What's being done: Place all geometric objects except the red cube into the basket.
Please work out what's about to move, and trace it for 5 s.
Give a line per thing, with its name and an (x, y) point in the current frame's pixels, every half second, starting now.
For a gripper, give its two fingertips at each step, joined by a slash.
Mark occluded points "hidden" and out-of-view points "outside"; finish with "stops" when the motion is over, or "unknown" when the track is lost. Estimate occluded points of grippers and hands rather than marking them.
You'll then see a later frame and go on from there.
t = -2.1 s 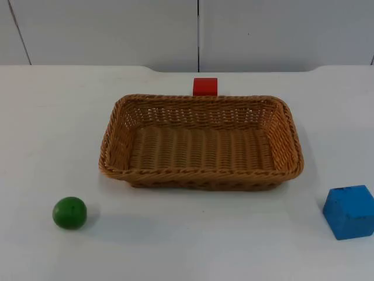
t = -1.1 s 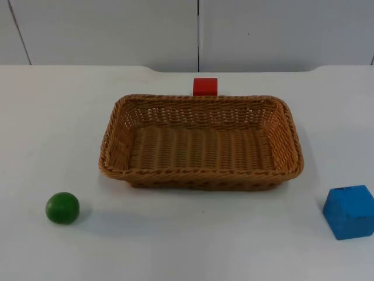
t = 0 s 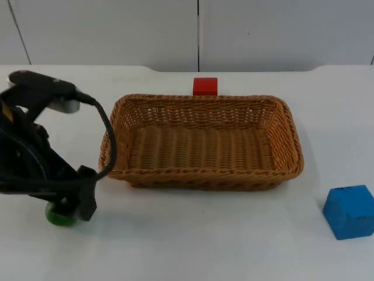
green ball: (62, 211) (62, 211) hidden (45, 194) (50, 112) (124, 102) (164, 134) (172, 156) (172, 162) stops
left gripper: (87, 218)/(38, 196) (87, 225)/(42, 205) (78, 228)/(40, 212) (62, 206)/(28, 194) (69, 124)/(31, 118) (140, 114)/(109, 102) (179, 144)/(149, 130) (192, 142)/(147, 128) (197, 117)/(134, 100) outside outside

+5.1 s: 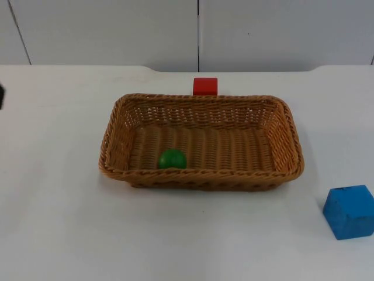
blue cube: (351, 212) (351, 212) (351, 212) (351, 212) (351, 212) (351, 196) (352, 153) (352, 111) (302, 126) (253, 149) (253, 149)
right gripper: outside outside outside outside outside (331, 214)/(370, 192) (334, 171)/(370, 148) (338, 127)/(371, 105) (290, 140)/(321, 119) (240, 162)/(271, 142) outside

